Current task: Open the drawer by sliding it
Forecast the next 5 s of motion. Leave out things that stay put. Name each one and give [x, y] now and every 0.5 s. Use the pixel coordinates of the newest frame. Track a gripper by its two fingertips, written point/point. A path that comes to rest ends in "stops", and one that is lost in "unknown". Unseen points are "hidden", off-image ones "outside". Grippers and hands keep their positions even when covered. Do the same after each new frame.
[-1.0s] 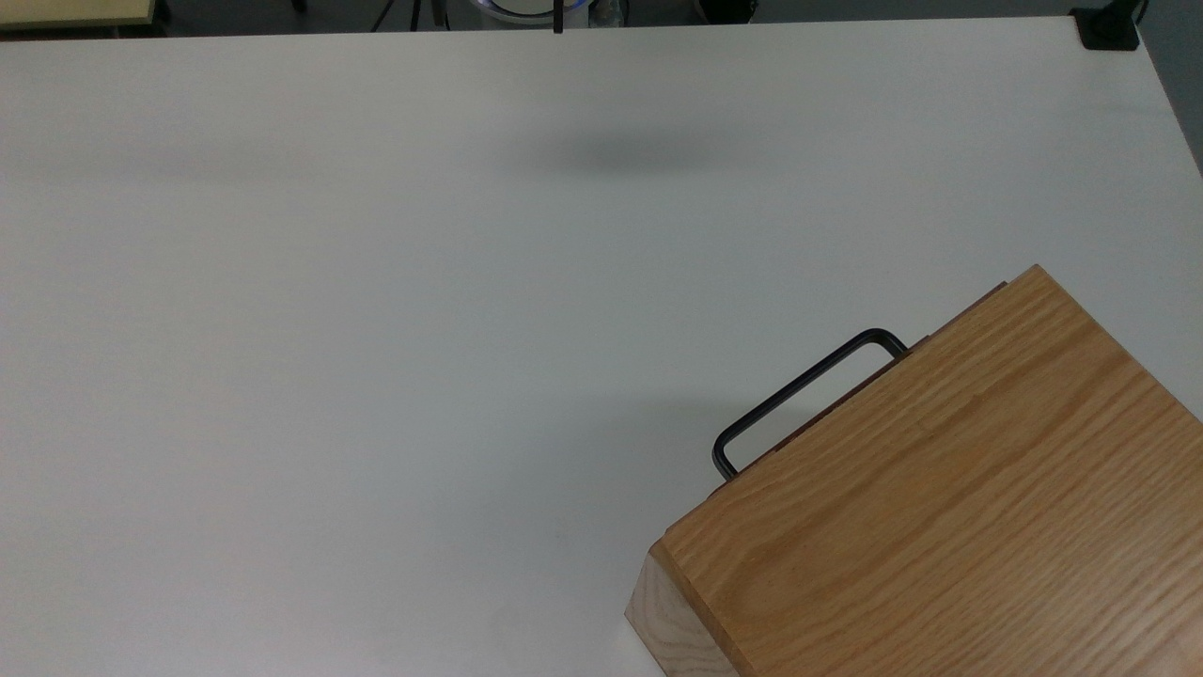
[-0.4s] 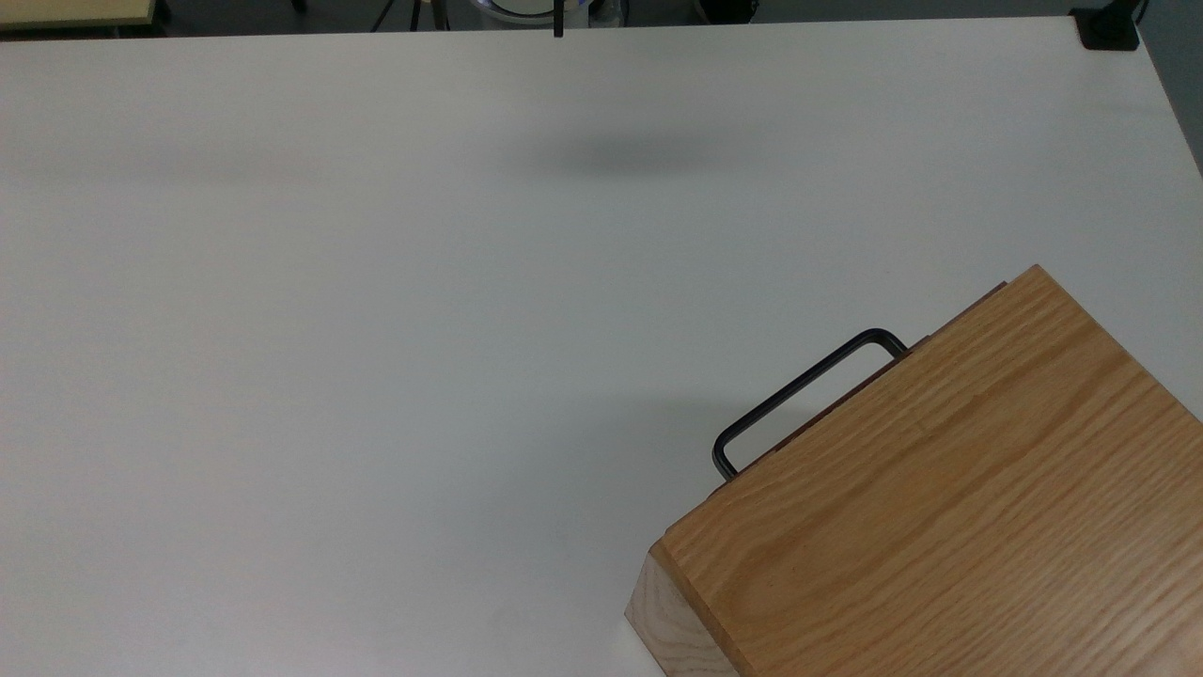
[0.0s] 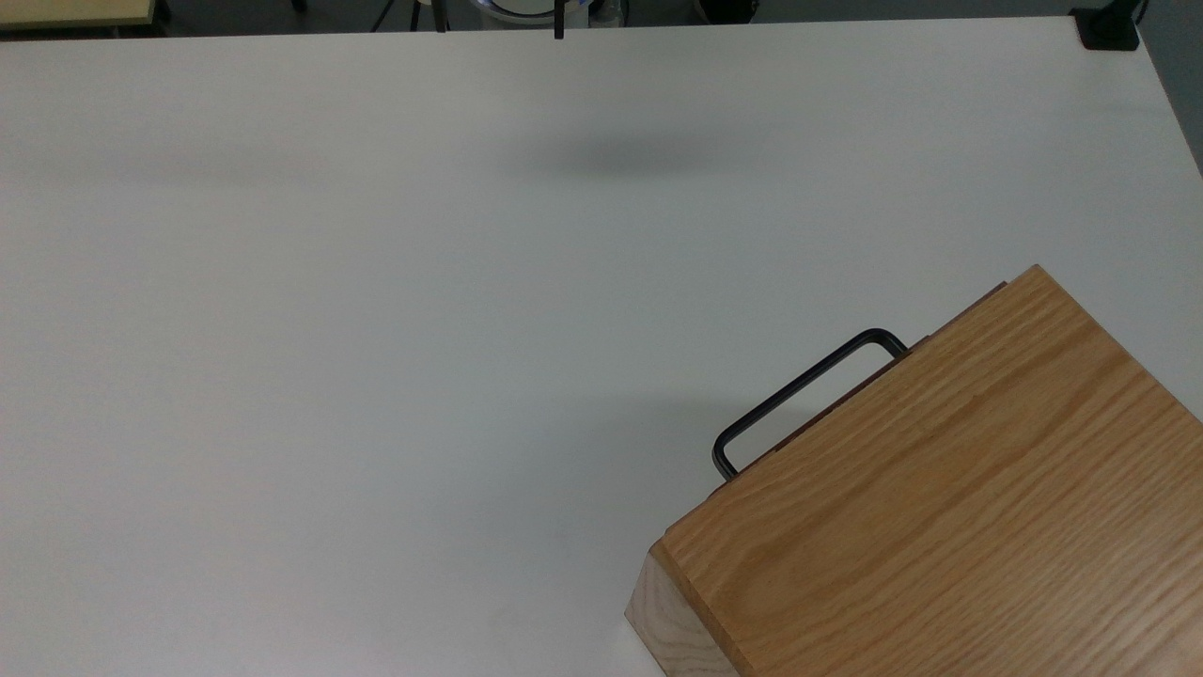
wooden drawer with black handle: [951, 553] [951, 553] [951, 553] [951, 553] [951, 553] [951, 553] [942, 542] [871, 462] [805, 382] [763, 330] [752, 322]
gripper: [447, 29]/[553, 35] [490, 119]/[594, 137] [661, 287]/[734, 309] [776, 376]/[816, 389] [797, 391]/[834, 402] [802, 404]/[818, 409] [798, 399]/[812, 404] [735, 324]/[746, 329] [671, 240]/[681, 247] [654, 183]/[665, 191] [589, 124]/[642, 164]

